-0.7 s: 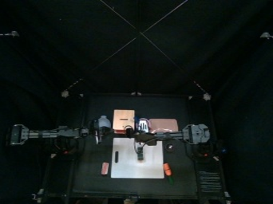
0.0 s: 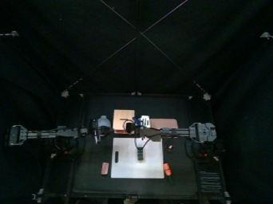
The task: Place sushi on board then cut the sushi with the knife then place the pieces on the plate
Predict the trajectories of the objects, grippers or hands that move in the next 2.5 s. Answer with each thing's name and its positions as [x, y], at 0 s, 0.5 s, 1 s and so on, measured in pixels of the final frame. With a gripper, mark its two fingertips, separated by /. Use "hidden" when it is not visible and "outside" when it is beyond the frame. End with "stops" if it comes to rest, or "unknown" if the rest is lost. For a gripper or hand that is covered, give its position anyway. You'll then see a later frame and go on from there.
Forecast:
white slotted spatula with red handle: [143, 124] [152, 122] [156, 124] [155, 130] [153, 135] [152, 138]
robot's left gripper: [111, 129]/[111, 129] [109, 126]/[109, 126] [110, 125]/[110, 125] [113, 125]/[113, 136] [121, 130]/[120, 141] [126, 133]/[126, 144]
robot's right gripper: [149, 125]/[149, 124] [156, 122]/[157, 120] [157, 126]/[158, 124] [154, 137]/[154, 136] [152, 140]/[152, 138] [150, 142]/[150, 140]

